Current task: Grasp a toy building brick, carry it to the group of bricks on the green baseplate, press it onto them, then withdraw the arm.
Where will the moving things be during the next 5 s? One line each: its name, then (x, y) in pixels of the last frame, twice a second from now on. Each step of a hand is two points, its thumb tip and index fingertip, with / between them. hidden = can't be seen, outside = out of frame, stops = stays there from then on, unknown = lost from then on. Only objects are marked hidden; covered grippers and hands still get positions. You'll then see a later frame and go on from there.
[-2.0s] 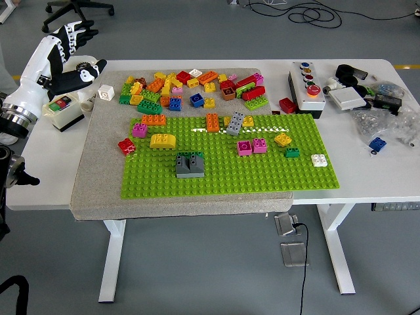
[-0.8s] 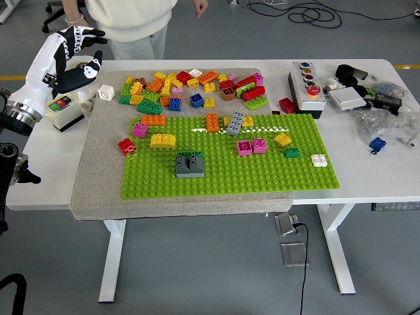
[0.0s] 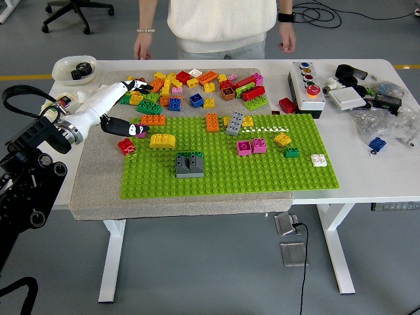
white and black robot hand: (148, 128)/(152, 93) (158, 144)/(161, 112) (159, 150)/(163, 122) (162, 154)/(166, 127) (163, 157)/(168, 130) (161, 154)/(165, 129) (164, 148)/(166, 134) (167, 151)/(170, 134) (166, 153)/(171, 132) (164, 152)/(169, 130) (165, 152)/(167, 133)
human hand on the left: (150, 57)/(144, 62) (140, 58)/(130, 63) stops
human hand on the right: (280, 46)/(286, 53) (316, 59)/(331, 63) stops

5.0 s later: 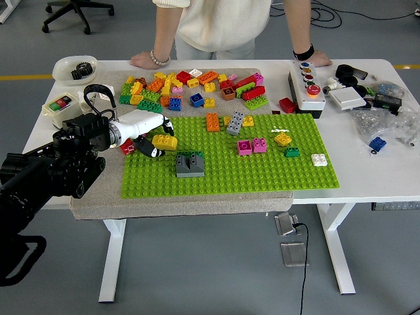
yellow curved toy brick: (165, 142) (164, 144) (164, 144) (167, 141) (173, 130) (175, 118) (175, 119) (175, 124) (177, 128) (185, 140) (188, 148)
white and black robot hand: (165, 152)/(167, 133) (163, 152)/(165, 136) (165, 150)/(165, 137) (168, 145)/(167, 133) (174, 134)/(174, 123) (177, 124)/(176, 111) (177, 124)/(176, 111) (176, 130)/(175, 117) (178, 134)/(178, 120) (185, 146)/(185, 132) (189, 154)/(188, 141)

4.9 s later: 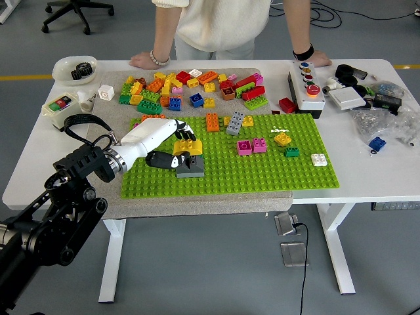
yellow curved toy brick: (188, 147) (189, 152) (190, 154) (189, 154) (187, 155) (186, 157) stops
white and black robot hand: (188, 154)/(188, 140) (190, 158)/(189, 144) (191, 161)/(190, 147) (190, 161)/(189, 147) (187, 161)/(187, 147) (187, 163)/(186, 149) (188, 167)/(186, 150) (188, 169)/(186, 151) stops

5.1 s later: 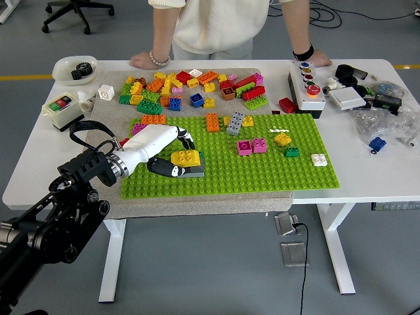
white and black robot hand: (190, 169)/(188, 150) (190, 169)/(188, 148) (189, 169)/(186, 146) (187, 170)/(185, 147) (188, 169)/(186, 146) (189, 168)/(186, 144) (189, 167)/(186, 143) (189, 166)/(187, 142) (189, 167)/(188, 142) (191, 167)/(190, 143) (197, 152)/(195, 127)

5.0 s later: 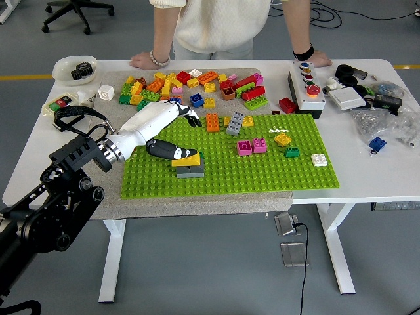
white and black robot hand: (197, 152)/(195, 127) (197, 167)/(193, 138) (187, 175)/(182, 150) (192, 175)/(186, 149) (195, 180)/(190, 155) (194, 181)/(190, 155) (194, 184)/(190, 157) (194, 183)/(191, 156) (195, 183)/(192, 156) (194, 183)/(192, 155) (195, 179)/(191, 154)

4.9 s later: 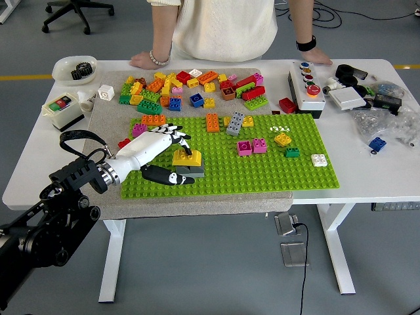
white and black robot hand: (195, 180)/(191, 155) (196, 175)/(192, 148) (195, 175)/(190, 149) (194, 176)/(189, 150) (194, 176)/(188, 150) (194, 173)/(188, 148) (193, 170)/(187, 145) (192, 170)/(186, 145) (192, 174)/(187, 149) (194, 178)/(188, 153) (194, 179)/(188, 154)
human hand on the right: (317, 59)/(331, 63) (322, 49)/(335, 50) (315, 49)/(329, 60) (214, 116)/(215, 141) (189, 140)/(189, 160) (192, 146)/(191, 161) (194, 149)/(195, 166) (234, 99)/(235, 111) (301, 48)/(306, 50) (286, 62)/(301, 63) (286, 62)/(301, 64)

